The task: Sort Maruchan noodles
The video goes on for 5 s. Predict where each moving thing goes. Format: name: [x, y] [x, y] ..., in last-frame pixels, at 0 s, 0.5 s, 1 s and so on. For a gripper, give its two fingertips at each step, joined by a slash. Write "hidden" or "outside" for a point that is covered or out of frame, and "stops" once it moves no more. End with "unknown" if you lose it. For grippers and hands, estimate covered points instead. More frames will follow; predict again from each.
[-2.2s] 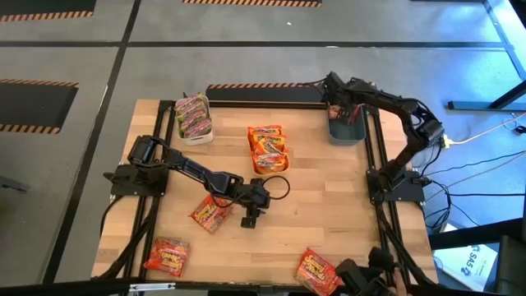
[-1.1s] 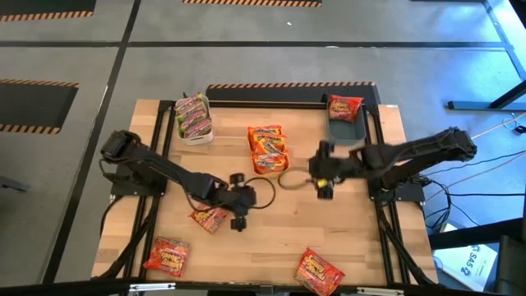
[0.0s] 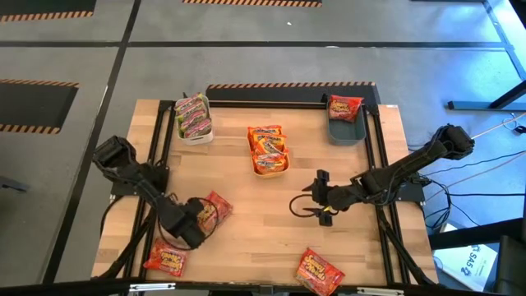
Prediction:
red ramen packet: [211, 212] [223, 217] [224, 218] [224, 219] [234, 221] [256, 225] [265, 227] [265, 227] [269, 228] stops
robot's left gripper: [181, 215]/[185, 221] [221, 194]/[222, 201] [248, 213]/[249, 220] [210, 227]/[213, 234] [208, 210]/[210, 217] [245, 204]/[245, 211] [258, 212]/[257, 219] [251, 229]/[250, 236] [253, 227]/[253, 234] stops
robot's right gripper: [303, 208]/[303, 192] [299, 209]/[299, 192] [296, 208]/[296, 191] [287, 217]/[286, 200] [287, 219]/[286, 202] [288, 219]/[286, 202] [290, 220]/[289, 205] [284, 223]/[287, 213] [275, 228]/[279, 220] [272, 234]/[275, 225] [271, 230]/[272, 225]

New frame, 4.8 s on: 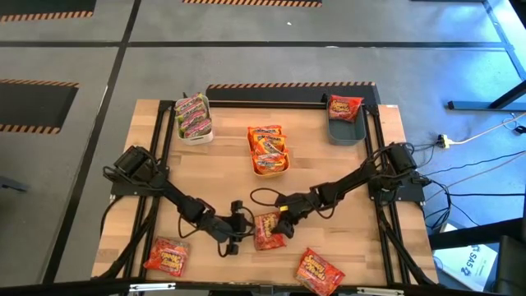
red ramen packet: [269, 230] [270, 234] [299, 200] [324, 163] [337, 123] [345, 119] stops
robot's left gripper: [255, 225]/[254, 232] [246, 221]/[245, 228] [241, 225]/[240, 233] [242, 223]/[241, 231] [246, 215]/[245, 222] [249, 204]/[248, 211] [252, 197]/[252, 204] [251, 201]/[251, 208] stops
robot's right gripper: [271, 231]/[273, 224] [273, 231]/[274, 226] [292, 212]/[293, 206] [330, 162]/[333, 156] [344, 124]/[347, 118] [351, 117]/[351, 111] [351, 121]/[349, 115] [348, 119]/[347, 111] [349, 111]/[347, 100] [347, 109]/[347, 100] [325, 139]/[326, 133]

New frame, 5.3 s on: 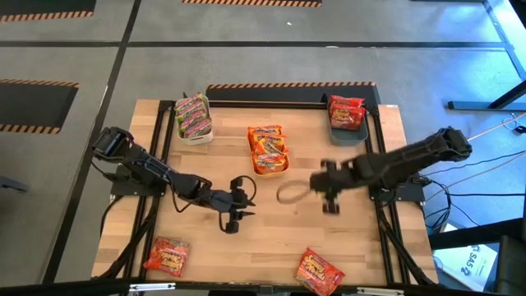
red ramen packet: [319, 273] [313, 265] [307, 258] [302, 250] [287, 209] [287, 202] [285, 205] [284, 213] stops
robot's left gripper: [255, 206]/[255, 213] [252, 215]/[251, 222] [250, 213]/[251, 221] [253, 209]/[253, 217] [261, 213]/[261, 221] [275, 210]/[276, 217] [272, 208]/[273, 214] [265, 213]/[266, 220] stops
robot's right gripper: [316, 191]/[316, 188] [322, 249]/[322, 249] [321, 266]/[321, 266] [302, 242]/[302, 242] [290, 196]/[290, 196] [303, 185]/[303, 185] [299, 203]/[299, 202] [301, 209]/[301, 209] [304, 203]/[304, 203] [296, 211]/[303, 203] [288, 215]/[294, 206]

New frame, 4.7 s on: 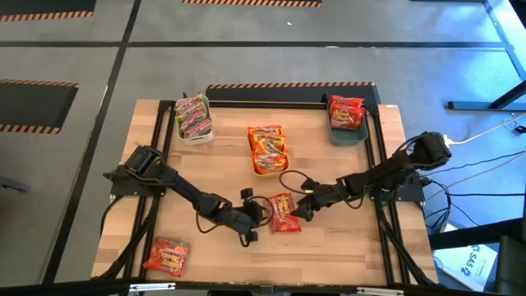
red ramen packet: [284, 213] [284, 212] [284, 210] [284, 210] [292, 204] [303, 194] [324, 170] [348, 133] [350, 125] stops
robot's right gripper: [290, 214]/[298, 204] [285, 215]/[292, 206] [280, 214]/[285, 205] [281, 213]/[284, 206] [282, 212]/[284, 208] [294, 208]/[295, 204] [323, 171]/[325, 166] [342, 134]/[345, 129] [348, 124]/[350, 119] [346, 129]/[347, 124] [343, 127]/[344, 122]

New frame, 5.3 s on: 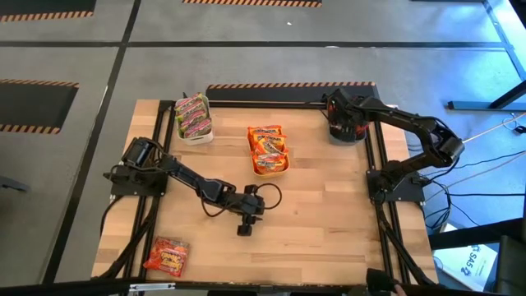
red ramen packet: [167, 256] [167, 256] [167, 256] [167, 256] [167, 256] [167, 256] [168, 256] [187, 251] [210, 238] [230, 226] [242, 220]
robot's left gripper: [263, 213]/[262, 220] [263, 213]/[262, 219] [263, 212]/[262, 218] [265, 212]/[264, 219] [250, 215]/[250, 220] [200, 252]/[201, 252] [175, 264]/[175, 264] [192, 256]/[192, 257] [233, 234]/[233, 234] [250, 224]/[250, 224] [238, 208]/[238, 208]
robot's right gripper: [347, 125]/[348, 115] [345, 124]/[347, 114] [344, 116]/[346, 109] [313, 162]/[313, 158] [299, 205]/[299, 204] [295, 215]/[295, 214] [291, 217]/[291, 216] [291, 218]/[291, 216] [291, 218]/[291, 216] [291, 218]/[291, 217] [275, 229]/[275, 228]

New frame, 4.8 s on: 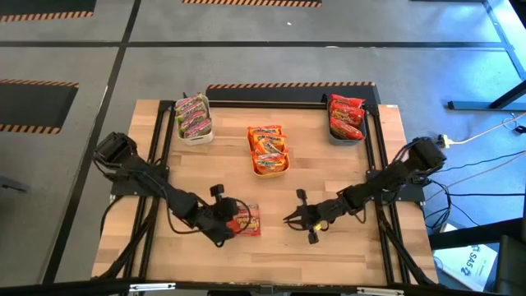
red ramen packet: [242, 220] [242, 220] [243, 219] [248, 215] [258, 208] [269, 200] [276, 196] [280, 192] [283, 189] [284, 189] [287, 188]
robot's left gripper: [239, 209]/[239, 209] [239, 208]/[239, 208] [242, 210]/[242, 210] [243, 220]/[243, 220] [249, 212]/[249, 212] [251, 208]/[251, 208] [254, 210]/[254, 210] [263, 201]/[263, 202] [261, 224]/[261, 224] [272, 192]/[272, 193] [272, 196]/[272, 197]
robot's right gripper: [285, 222]/[285, 221] [264, 240]/[263, 239] [254, 224]/[254, 223] [265, 205]/[265, 204] [273, 214]/[273, 213] [274, 211]/[274, 210] [283, 212]/[283, 211] [283, 211]/[283, 210] [292, 212]/[291, 211] [294, 198]/[295, 197] [300, 196]/[301, 195]

